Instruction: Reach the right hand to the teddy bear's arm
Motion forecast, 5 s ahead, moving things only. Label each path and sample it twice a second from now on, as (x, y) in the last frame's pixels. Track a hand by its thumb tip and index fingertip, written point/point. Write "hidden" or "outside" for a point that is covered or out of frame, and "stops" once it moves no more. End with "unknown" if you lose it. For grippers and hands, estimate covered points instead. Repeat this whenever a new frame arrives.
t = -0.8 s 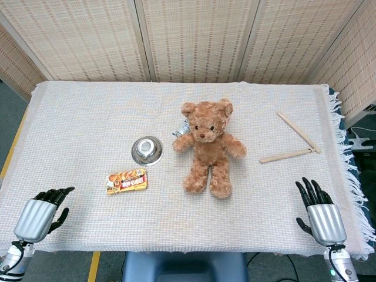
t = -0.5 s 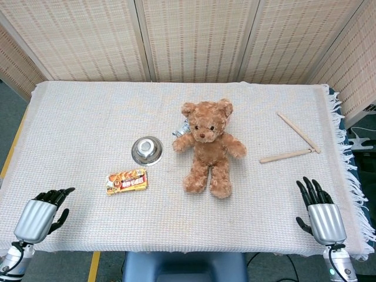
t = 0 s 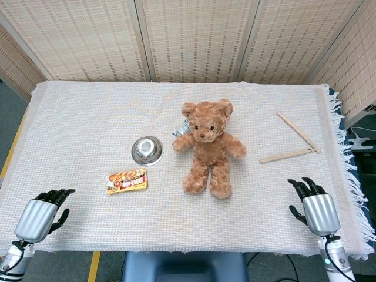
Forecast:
right robot hand: (290, 206)/(288, 180) (274, 181)/(271, 162) (258, 167)/(255, 150) (245, 161)/(242, 144) (241, 160)/(238, 143) (240, 159)/(237, 142) (242, 154)/(239, 138) (242, 154)/(239, 138) (244, 154)/(241, 138) (245, 154)/(242, 138) (247, 150)/(245, 135)

